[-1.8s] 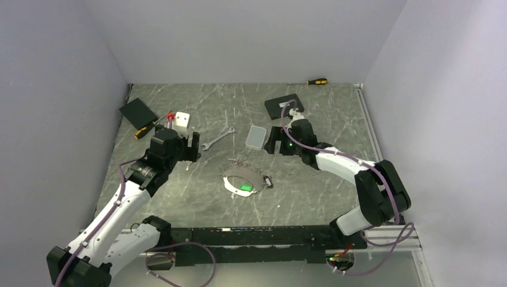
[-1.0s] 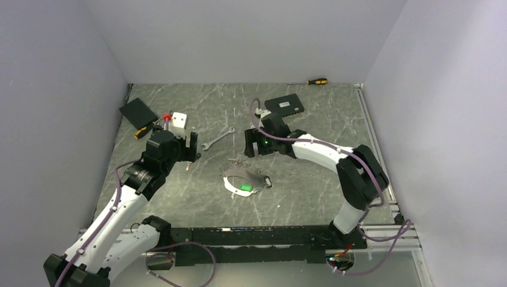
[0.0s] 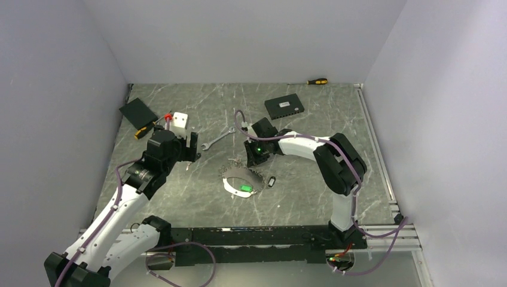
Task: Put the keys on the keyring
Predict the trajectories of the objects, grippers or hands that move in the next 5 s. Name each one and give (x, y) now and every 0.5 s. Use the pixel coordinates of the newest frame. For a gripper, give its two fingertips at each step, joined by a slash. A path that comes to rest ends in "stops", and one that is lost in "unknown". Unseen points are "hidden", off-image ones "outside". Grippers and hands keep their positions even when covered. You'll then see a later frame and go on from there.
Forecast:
metal ring plate with keyrings: (242, 181) (245, 176) (247, 171) (240, 170) (241, 174) (238, 177) (233, 182) (232, 188) (230, 185) (217, 193) (206, 204)
key with green tag: (246, 189) (248, 186) (252, 181) hidden hidden hidden hidden (224, 184) (224, 186) (238, 201) (228, 203)
key with black tag: (271, 182) (271, 181) (272, 179) hidden hidden hidden hidden hidden hidden (234, 193) (233, 193)
robot's left gripper: (171, 140)/(193, 145) (171, 140)/(193, 145) (173, 140)/(194, 145) (195, 143)/(208, 151) (216, 155)/(221, 168) (225, 166)/(226, 179) (226, 169)/(226, 176) (226, 170)/(226, 176) (226, 173)/(226, 176) (226, 174)/(226, 174) (221, 162)/(223, 169)
robot's right gripper: (248, 167)/(249, 166) (250, 166)/(250, 166) (252, 156)/(252, 156) (246, 159)/(246, 159) (247, 167)/(247, 167) (243, 169)/(243, 169) (236, 172)/(236, 172) (232, 172)/(232, 172) (228, 173)/(228, 173) (228, 181)/(227, 168) (232, 178)/(234, 165)

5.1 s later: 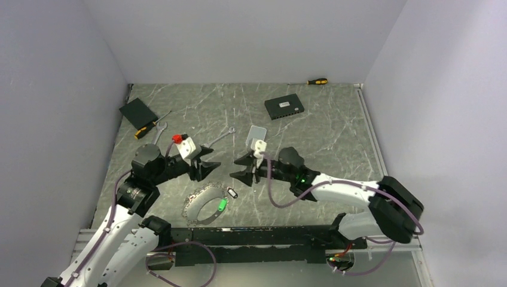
metal ring plate with keyrings: (205, 204) (205, 204) (205, 204) (205, 204) (204, 206) (204, 208) (212, 206) (218, 195) (232, 187) (236, 181) (236, 177)
key with green tag: (223, 205) (223, 205) (223, 205) (223, 205) (223, 205) (224, 206) (230, 211) (237, 198) hidden (238, 164) hidden
key with black tag: (232, 193) (232, 193) (232, 193) (232, 193) (233, 193) (235, 195) (241, 197) hidden (234, 204) (235, 199) hidden
robot's left gripper: (213, 150)/(220, 162) (170, 138)/(192, 147) (157, 138)/(180, 143) (156, 138)/(180, 143) (156, 138)/(179, 143) (156, 138)/(179, 143) (162, 137)/(184, 144) (181, 139)/(197, 150) (208, 152)/(217, 170) (224, 167)/(225, 181) (225, 170)/(225, 179)
robot's right gripper: (230, 174)/(234, 163) (203, 177)/(210, 170) (201, 187)/(205, 182) (200, 193)/(203, 188) (203, 190)/(204, 189) (206, 192)/(206, 191) (218, 191)/(218, 191) (221, 181)/(221, 181) (234, 171)/(234, 171) (238, 173)/(238, 173) (236, 167)/(236, 167)

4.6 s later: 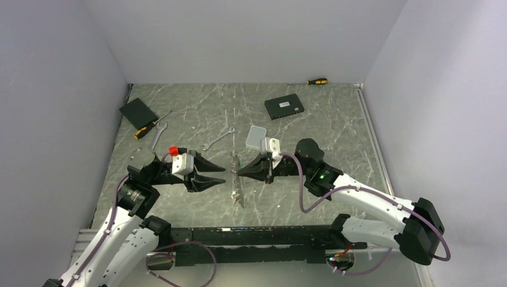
metal ring plate with keyrings: (237, 179) (235, 176) (234, 172) (232, 170) (230, 176) (227, 180) stops
key with black tag: (235, 197) hidden hidden hidden hidden (217, 197) stops
robot's left gripper: (225, 170)/(225, 180) (225, 170)/(225, 179) (225, 172)/(225, 176) (224, 170)/(224, 174) (223, 168)/(224, 173) (222, 167)/(223, 172) (218, 160)/(222, 172) (220, 162)/(222, 169) stops
robot's right gripper: (237, 173)/(237, 173) (236, 164)/(236, 164) (231, 163)/(231, 163) (227, 169)/(227, 169) (226, 174)/(226, 173) (226, 169)/(226, 169) stops

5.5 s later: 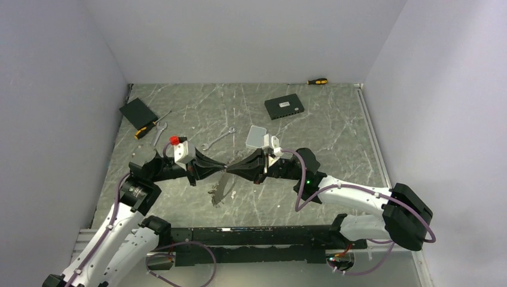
metal ring plate with keyrings: (226, 179) (225, 177) (226, 178) (225, 186) (222, 189) (219, 190) (223, 190) (228, 187) (232, 179) (237, 176) (243, 194)
key with green tag: hidden hidden (238, 159) hidden hidden (238, 191) hidden hidden hidden hidden hidden
key with black tag: (212, 192) (220, 198) (218, 192) hidden hidden (243, 191) hidden hidden hidden hidden hidden
robot's left gripper: (225, 166)/(225, 166) (224, 166)/(224, 166) (223, 171)/(223, 171) (224, 176)/(224, 176) (224, 179)/(224, 179) (223, 168)/(223, 184) (216, 158)/(220, 181) (204, 152)/(216, 163) (193, 156)/(207, 160) (206, 153)/(213, 157) (221, 162)/(224, 170)
robot's right gripper: (226, 170)/(226, 169) (227, 181)/(228, 167) (230, 185)/(231, 173) (228, 184)/(227, 177) (225, 183)/(225, 182) (224, 182)/(224, 182) (231, 181)/(231, 181) (227, 179)/(228, 179) (232, 167)/(232, 167) (244, 169)/(244, 169) (236, 180)/(236, 180)

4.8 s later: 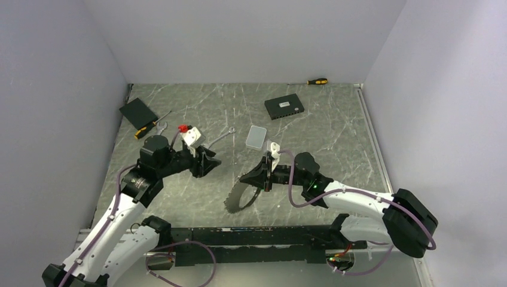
metal ring plate with keyrings: (243, 193) (242, 195) (227, 192) (226, 193) (227, 190) (227, 194) (227, 193) (229, 192) (227, 192) (227, 191) (229, 186)
key with black tag: hidden hidden (212, 201) (214, 207) (216, 202) (214, 208) (215, 209) (220, 208) (219, 208) (218, 209) (220, 204)
robot's left gripper: (215, 154)/(220, 161) (224, 168)/(226, 178) (226, 174)/(226, 181) (226, 176)/(226, 180) (227, 178)/(227, 178) (226, 181)/(226, 181) (227, 182)/(227, 182) (227, 182)/(227, 182) (226, 181)/(226, 184) (224, 173)/(225, 183) (225, 173)/(225, 175)
robot's right gripper: (240, 179)/(240, 179) (234, 182)/(234, 182) (231, 181)/(231, 181) (230, 180)/(230, 180) (229, 181)/(229, 181) (232, 183)/(230, 175) (231, 182)/(231, 176) (229, 186)/(229, 182) (227, 184)/(227, 184) (228, 182)/(228, 181) (231, 175)/(231, 175)

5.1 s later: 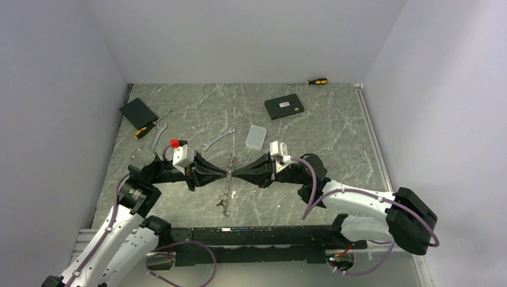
robot's right gripper: (231, 173)/(231, 173) (230, 173)/(230, 173) (228, 176)/(228, 169) (229, 181)/(229, 174) (230, 185)/(230, 179) (229, 184)/(229, 181) (229, 183)/(229, 183) (229, 176)/(229, 176) (230, 170)/(230, 170) stops

